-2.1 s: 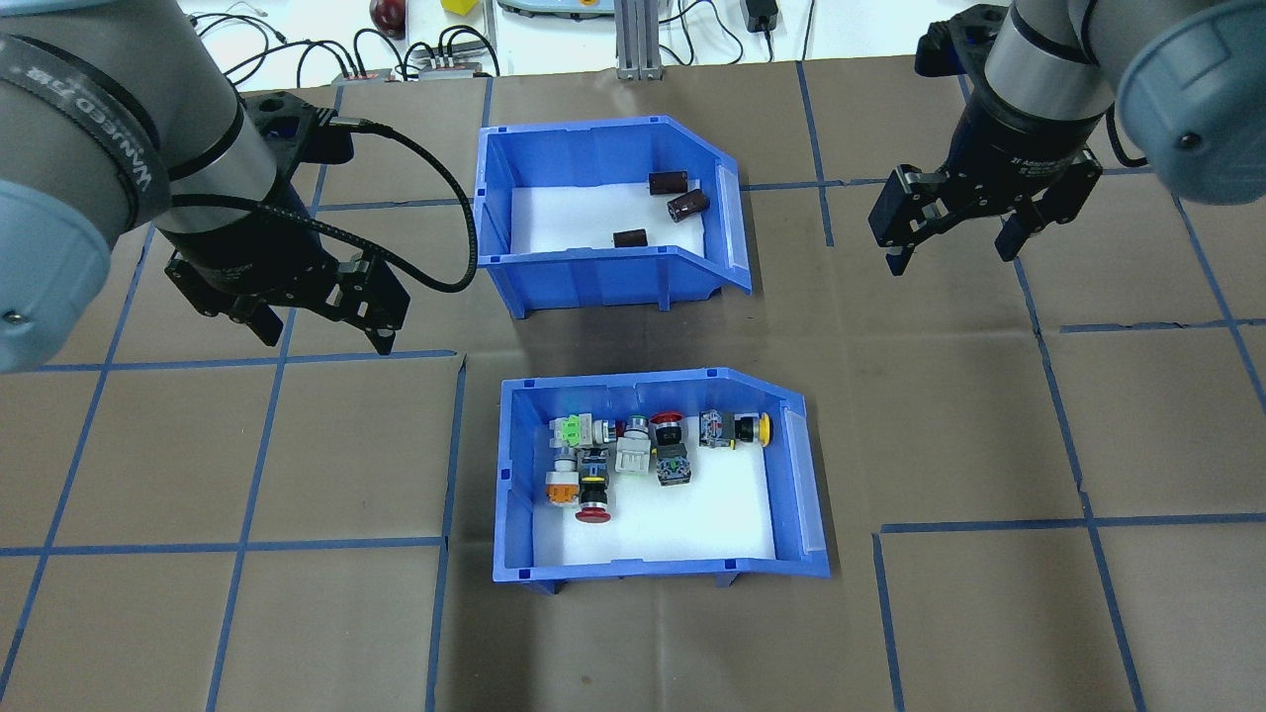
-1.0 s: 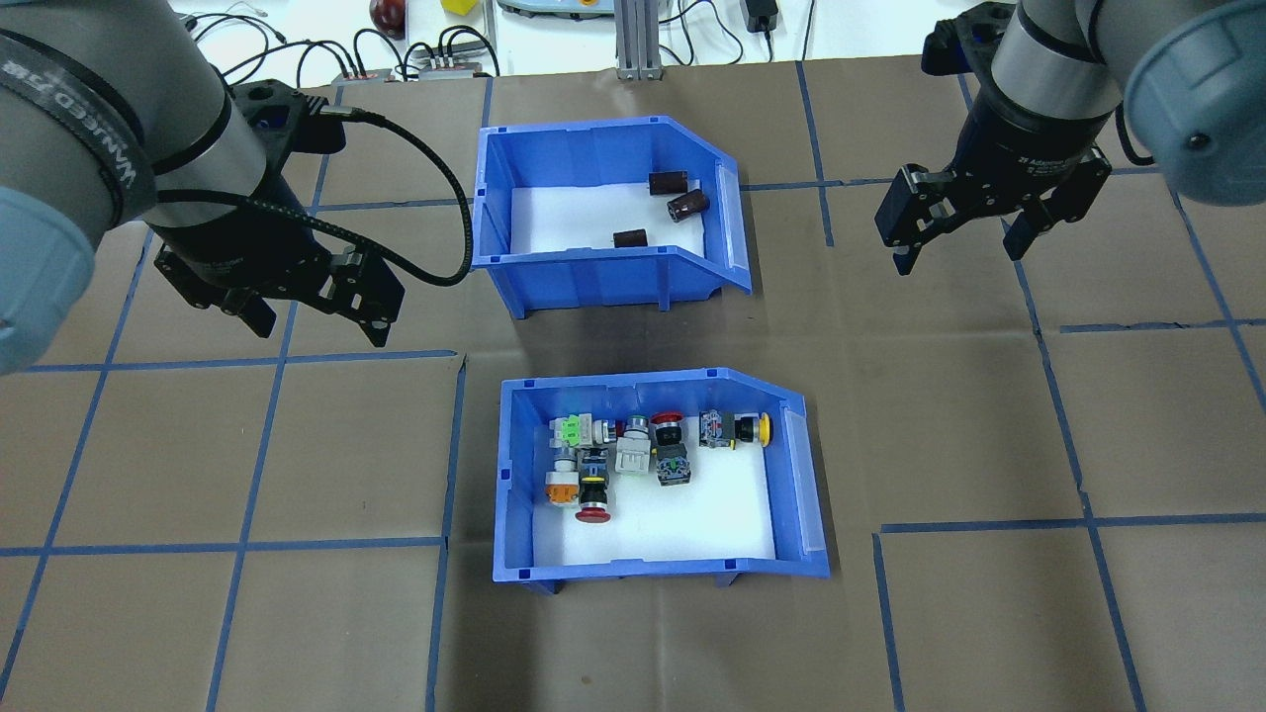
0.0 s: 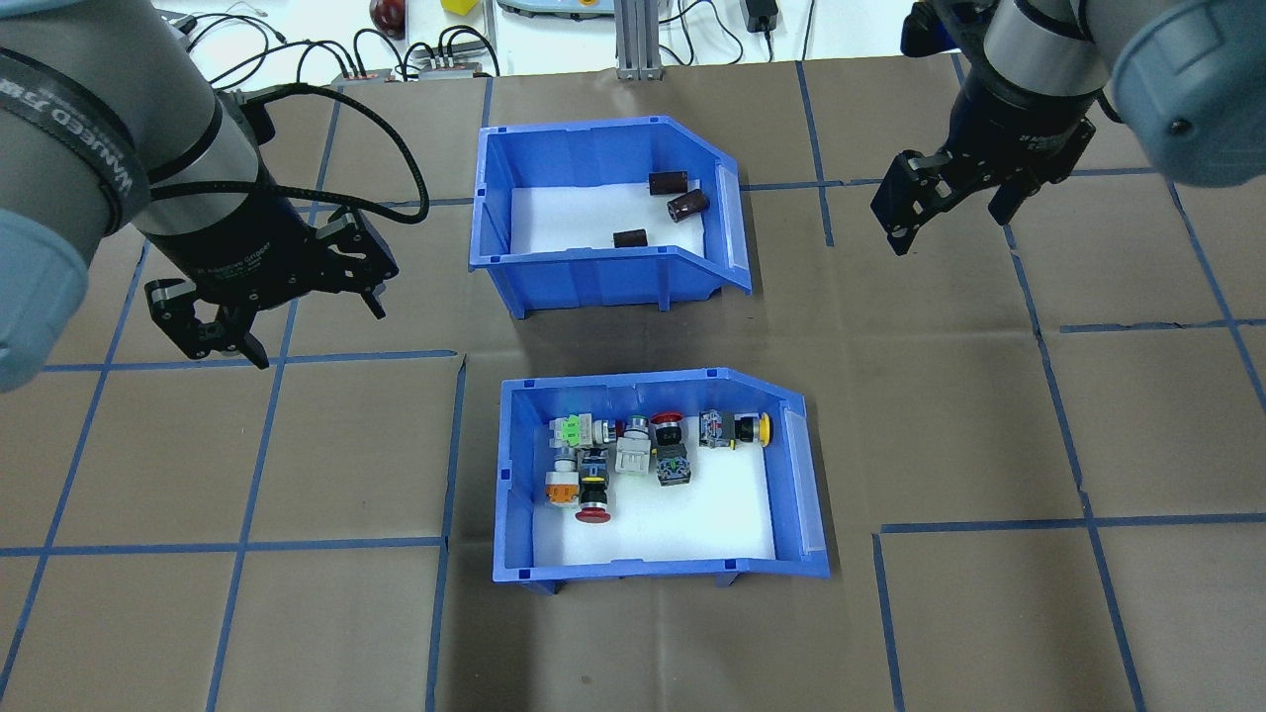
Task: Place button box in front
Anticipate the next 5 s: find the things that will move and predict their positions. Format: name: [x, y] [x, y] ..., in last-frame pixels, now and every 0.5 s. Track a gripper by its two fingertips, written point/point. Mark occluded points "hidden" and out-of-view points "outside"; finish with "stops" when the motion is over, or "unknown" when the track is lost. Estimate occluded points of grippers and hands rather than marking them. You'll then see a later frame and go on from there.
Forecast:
blue bin with push buttons: [657, 477] [657, 477] [657, 477] [657, 477] [657, 477] [657, 477] [657, 477] [659, 470] [665, 443] [661, 443] [613, 427]
blue bin with black capacitors: [609, 214] [609, 214] [609, 214] [609, 214] [609, 214] [609, 214] [609, 214] [609, 214] [621, 194] [654, 138] [774, 89]
left gripper: [263, 364]/[380, 314] [296, 457]/[389, 370] [343, 532]/[411, 426] [473, 603]/[498, 486] [559, 600]/[566, 504] [602, 602]/[600, 526] [613, 601]/[609, 534] [615, 580]/[614, 550] [618, 547]/[619, 525] [604, 544]/[606, 522] [547, 529]/[551, 508]
right gripper: [898, 251]/[999, 223] [867, 181]/[942, 131] [809, 157]/[858, 95] [690, 168]/[706, 95] [613, 209]/[617, 131] [584, 269]/[583, 186] [582, 300]/[578, 221] [581, 296]/[578, 237] [590, 256]/[590, 232] [628, 201]/[628, 175] [747, 140]/[747, 112]

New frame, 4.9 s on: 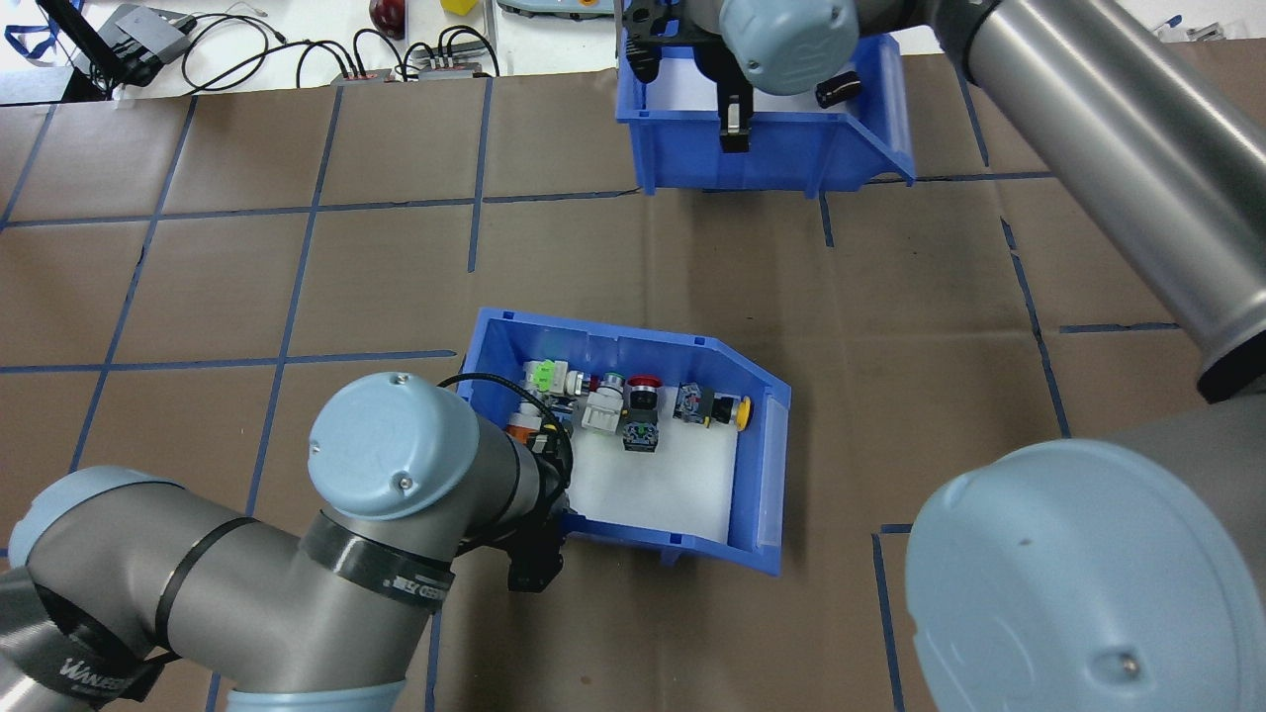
blue bin with push buttons: [623, 435] [556, 384] [509, 324] [561, 223] [612, 207] [627, 218] stops
blue bin with black capacitors: [762, 91] [841, 80] [953, 91] [1036, 165] [1047, 207] [1038, 233] [1029, 276] [986, 321] [941, 365] [867, 387] [792, 409]
left gripper: [558, 538]/[562, 516] [489, 482]/[493, 462] [444, 411]/[448, 391] [506, 288]/[508, 268] [558, 267]/[560, 247] [576, 267]/[576, 247] [581, 269]/[580, 237] [529, 273]/[550, 210] [430, 276]/[481, 207] [300, 266]/[396, 229] [221, 260]/[333, 257]
right gripper: [734, 142]/[734, 115] [819, 124]/[819, 97] [952, 134]/[951, 107] [1071, 203]/[1067, 179] [1088, 247]/[1084, 223] [1079, 279]/[1075, 256] [1064, 335]/[1061, 313] [1015, 392]/[1011, 370] [957, 449]/[955, 428] [868, 484]/[866, 462] [778, 510]/[778, 488]

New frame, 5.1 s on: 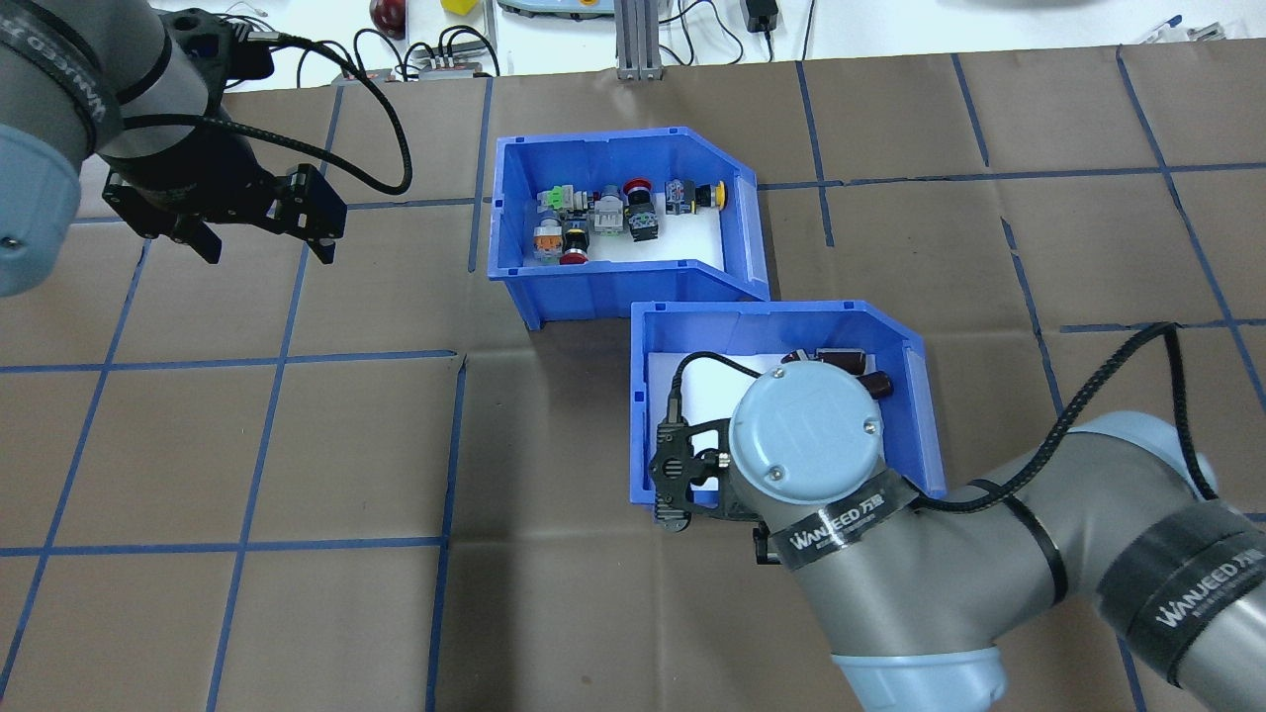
blue bin with black capacitors: [783, 411] [742, 428] [732, 431] stops
left gripper: [214, 259]/[326, 261] [219, 292]/[332, 288] [220, 317]/[341, 315] [249, 322]/[370, 320] stops
right gripper: [767, 512]/[767, 490] [715, 530]/[715, 509] [698, 536]/[698, 514] [694, 532]/[694, 508] [695, 537]/[695, 483] [708, 505]/[710, 419] [856, 440]/[887, 357] [949, 354]/[1032, 309] [943, 304]/[1053, 286] [939, 279]/[1060, 281] [931, 264]/[1051, 265]

